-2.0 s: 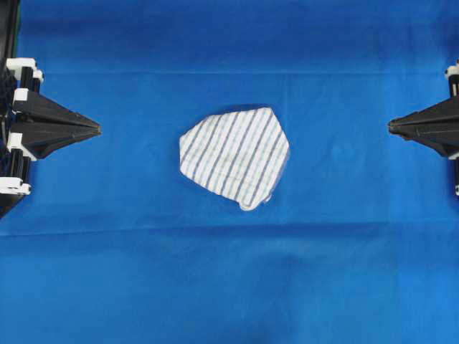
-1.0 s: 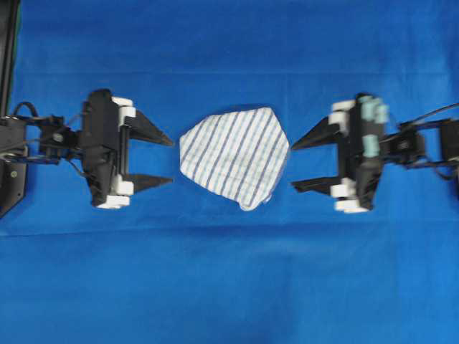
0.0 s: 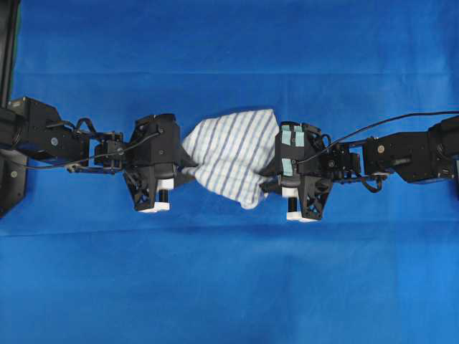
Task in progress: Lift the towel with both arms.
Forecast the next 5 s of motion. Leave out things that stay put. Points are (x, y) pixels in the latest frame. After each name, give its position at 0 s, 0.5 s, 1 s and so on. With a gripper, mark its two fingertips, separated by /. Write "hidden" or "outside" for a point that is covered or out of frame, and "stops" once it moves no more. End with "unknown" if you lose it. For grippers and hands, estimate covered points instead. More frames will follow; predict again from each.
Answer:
blue-striped white towel: (234, 156) (236, 154) (234, 134) (236, 88) (234, 88) (226, 122) (219, 140) stops
robot's left gripper: (199, 165)/(199, 178) (200, 158)/(201, 163) (188, 110)/(189, 116) (174, 58)/(175, 66) (178, 54)/(179, 67) (181, 36)/(181, 116) (209, 97)/(209, 157) (213, 122)/(215, 171) (210, 145)/(209, 191) (205, 160)/(204, 184) (203, 160)/(203, 166)
robot's right gripper: (263, 195)/(263, 170) (264, 185)/(264, 168) (279, 141)/(280, 119) (304, 82)/(306, 53) (302, 78)/(305, 48) (298, 101)/(305, 27) (283, 150)/(287, 96) (262, 177)/(268, 134) (254, 189)/(259, 149) (252, 177)/(254, 163) (249, 172)/(250, 160)

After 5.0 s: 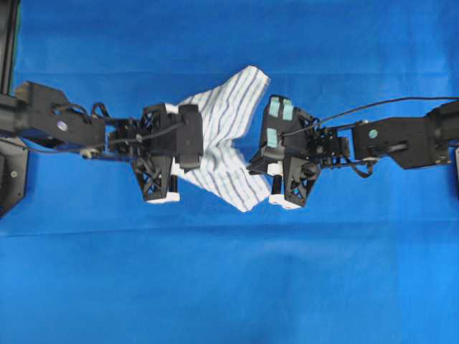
blue-striped white towel: (221, 140) (220, 132) (221, 94) (225, 48) (230, 41) (231, 122) (231, 142) stops
robot's left gripper: (203, 160)/(203, 166) (209, 120)/(209, 127) (213, 59)/(214, 68) outside/(216, 2) outside/(220, 10) outside/(221, 47) (210, 69)/(211, 131) (191, 104)/(191, 156) (195, 128)/(195, 172) (197, 133)/(198, 172) (192, 151)/(192, 158)
robot's right gripper: (249, 172)/(250, 160) (250, 132)/(253, 117) (280, 57)/(284, 37) outside outside (310, 26)/outside (294, 109)/(308, 51) (277, 149)/(287, 103) (263, 175)/(272, 135) (260, 180)/(269, 143) (266, 168)/(269, 154)

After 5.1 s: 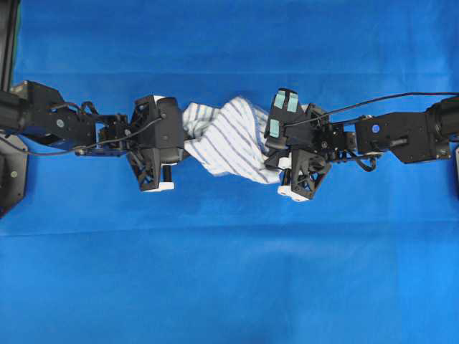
blue-striped white towel: (231, 140) (230, 127) (229, 105) (233, 104) (236, 103) (239, 102) (217, 149) stops
robot's left gripper: (192, 151)/(192, 158) (186, 135)/(186, 142) (175, 105)/(175, 114) (162, 53)/(163, 64) (159, 24)/(160, 36) outside/(163, 67) (173, 48)/(175, 117) (167, 116)/(164, 171) (171, 152)/(165, 200) (175, 167)/(169, 211) (174, 181)/(172, 198)
robot's right gripper: (266, 168)/(269, 153) (276, 142)/(280, 125) (308, 92)/(313, 70) (335, 31)/(342, 3) (343, 18)/outside (338, 42)/outside (321, 88)/(336, 21) (292, 153)/(300, 102) (265, 191)/(269, 146) (258, 214)/(260, 172) (256, 201)/(256, 185)

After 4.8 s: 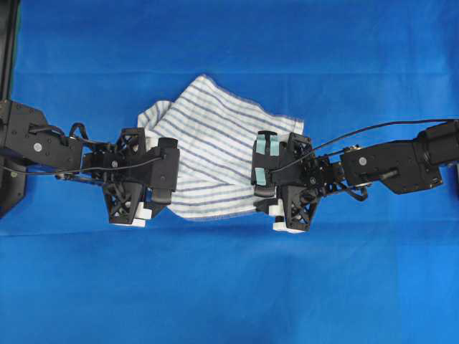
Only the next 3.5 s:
blue-striped white towel: (217, 150) (217, 149) (211, 152) (214, 113) (217, 74) (227, 75) (239, 102) (252, 129)
robot's left gripper: (175, 170)/(170, 209) (173, 187)/(172, 192) (170, 174)/(170, 179) (139, 126)/(139, 133) (133, 37)/(133, 45) (135, 19)/(136, 28) outside/(133, 68) (146, 33)/(152, 102)
robot's right gripper: (256, 213)/(258, 174) (255, 200)/(255, 186) (261, 175)/(263, 159) (290, 117)/(294, 96) (323, 56)/(329, 30) (338, 36)/(344, 8) (326, 69)/outside (322, 96)/(336, 23)

